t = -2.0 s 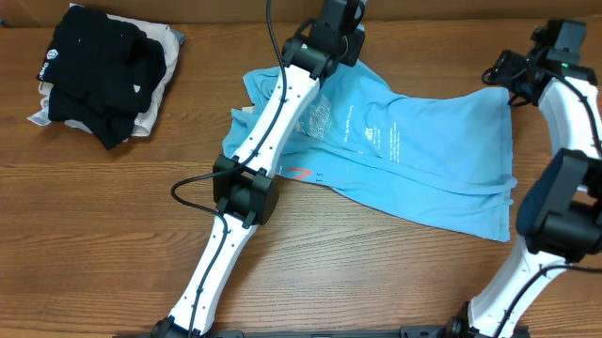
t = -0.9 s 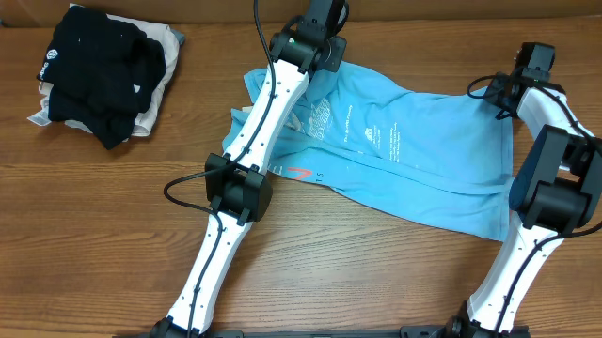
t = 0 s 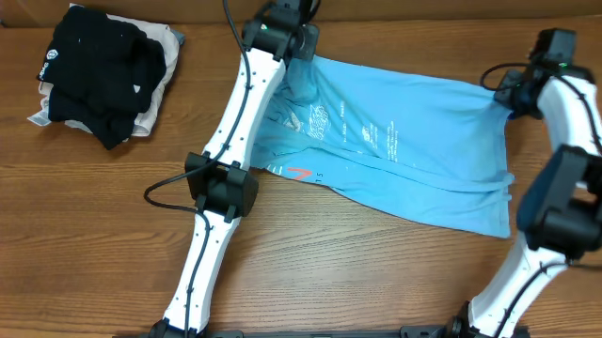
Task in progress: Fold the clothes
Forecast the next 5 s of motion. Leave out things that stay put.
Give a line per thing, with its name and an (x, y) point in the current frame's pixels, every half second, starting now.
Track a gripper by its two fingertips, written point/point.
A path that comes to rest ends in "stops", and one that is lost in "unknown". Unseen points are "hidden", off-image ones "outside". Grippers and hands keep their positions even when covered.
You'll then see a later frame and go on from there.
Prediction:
light blue t-shirt: (389, 144) (382, 156) (375, 168) (372, 170) (370, 168) (370, 168) (370, 168) (370, 168) (373, 168) (387, 167) (374, 164)
robot's left gripper: (294, 36)/(294, 36) (280, 69)/(280, 69) (271, 97)/(272, 97) (250, 132)/(281, 142) (231, 93)/(276, 101) (215, 59)/(271, 64) (219, 54)/(276, 59) (242, 63)/(293, 70) (242, 63)/(293, 70) (241, 63)/(292, 70) (236, 60)/(287, 66)
robot's right gripper: (514, 101)/(514, 101) (514, 132)/(514, 133) (503, 167)/(503, 167) (503, 186)/(510, 192) (486, 172)/(510, 196) (498, 158)/(524, 182) (493, 178)/(523, 205) (489, 188)/(516, 215) (483, 200)/(493, 209) (519, 193)/(520, 195) (508, 164)/(510, 166)

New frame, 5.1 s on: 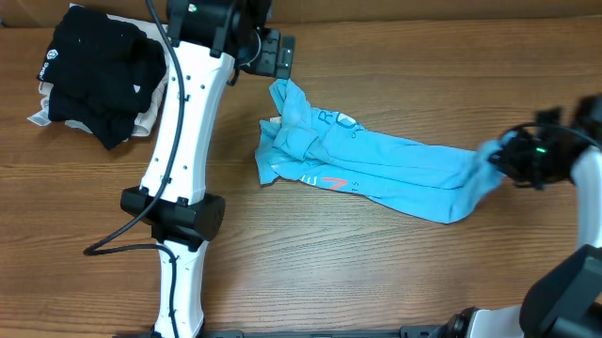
light blue t-shirt: (370, 163) (350, 157) (352, 160) (352, 160) (352, 160) (347, 158) (334, 153) (333, 153) (360, 161) (373, 166) (381, 169)
robot's left gripper: (233, 57)/(284, 63) (227, 54)/(278, 59) (232, 61)/(281, 69) (263, 102)/(298, 119) (271, 129)/(302, 147) (281, 137)/(285, 139) (268, 117)/(269, 118) (288, 112)/(289, 112) (363, 133)/(364, 134) (382, 138)/(383, 138) (404, 143)/(409, 145)
robot's right gripper: (486, 159)/(488, 160) (391, 149)/(395, 151) (369, 130)/(406, 145) (398, 123)/(440, 135) (399, 124)/(441, 135) (409, 137)/(428, 142) (397, 172)/(398, 172) (386, 193)/(386, 193) (384, 192)/(384, 192) (391, 188)/(391, 188) (454, 137)/(454, 137)

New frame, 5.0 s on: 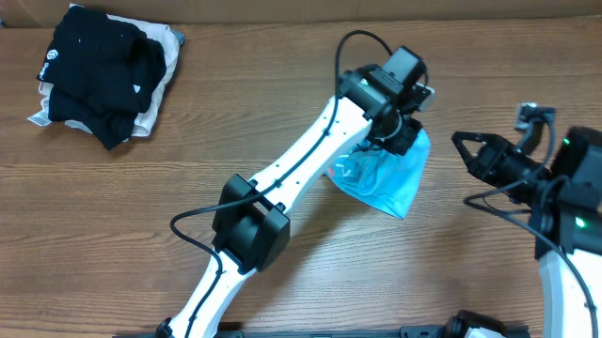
robot's left gripper: (404, 143)/(409, 145) (379, 123)/(419, 140) (279, 64)/(322, 66) (251, 72)/(296, 73) (249, 74)/(294, 75) (248, 74)/(293, 77) (246, 73)/(291, 78) (241, 73)/(286, 79) (236, 73)/(281, 79) stops
robot's right gripper: (454, 137)/(454, 137) (461, 143)/(463, 144) (401, 145)/(425, 148) (346, 146)/(366, 143) (350, 136)/(366, 135) (362, 134)/(362, 134) (433, 121)/(433, 121) (431, 143)/(452, 155) (368, 172)/(393, 174) (361, 163)/(379, 163) (371, 161)/(371, 161)

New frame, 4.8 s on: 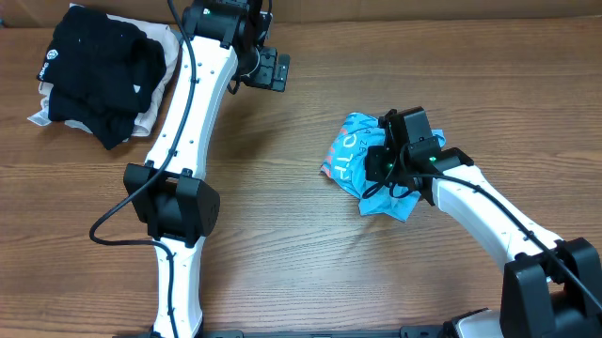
light blue t-shirt: (384, 164) (385, 165) (386, 165) (387, 165) (387, 165) (381, 164) (356, 156) (330, 148) (326, 143) (329, 133) (327, 118)
robot's left gripper: (235, 76)/(280, 82) (235, 76)/(280, 82) (235, 76)/(280, 82) (248, 85)/(293, 91) (353, 129)/(385, 159) (355, 156)/(378, 189) (298, 131)/(326, 160) (266, 93)/(296, 125) (316, 141)/(340, 175) (317, 156)/(337, 189) (325, 149)/(328, 154)
robot's right gripper: (366, 162)/(375, 163) (380, 177)/(380, 177) (427, 198)/(427, 199) (425, 194)/(449, 208) (462, 140)/(502, 169) (490, 149)/(527, 183) stops

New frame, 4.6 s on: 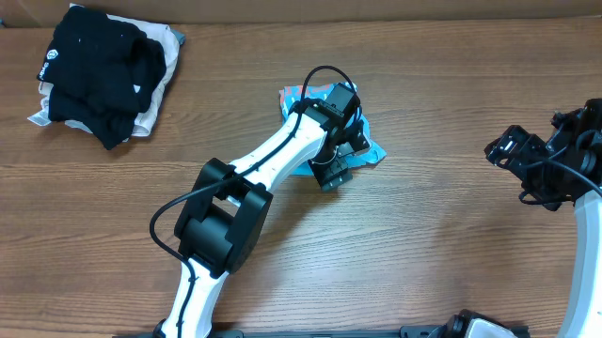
light blue t-shirt: (329, 131) (327, 115) (324, 99) (322, 83) (244, 15) (122, 6) (73, 13) (55, 24) (91, 39) (111, 51) (113, 52)
robot's left gripper: (319, 154)/(336, 182) (327, 150)/(327, 151) (321, 149)/(322, 150) (299, 70)/(300, 71) outside outside outside (31, 13)/(32, 12) (98, 35)/(117, 23) (100, 32)/(150, 18) outside

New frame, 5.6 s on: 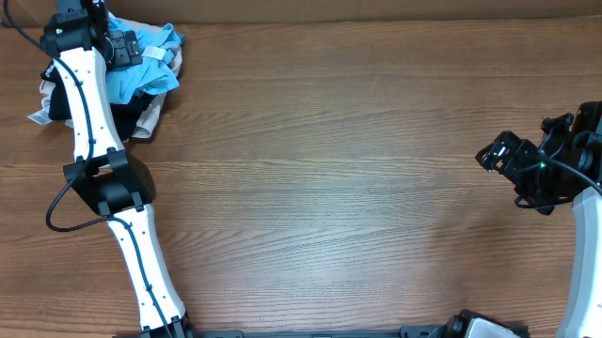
robot's left gripper: (91, 66)/(134, 57) (54, 19)/(106, 9) outside outside outside/(74, 39) outside/(74, 39) outside/(74, 39) outside/(74, 39) outside/(74, 39) outside/(75, 40) (60, 152)/(127, 138)
robot's right gripper: (477, 157)/(516, 186) (490, 137)/(531, 166) (600, 54)/outside outside (591, 113)/outside (469, 135)/(529, 131) (417, 189)/(464, 180) (416, 195)/(461, 189) stops

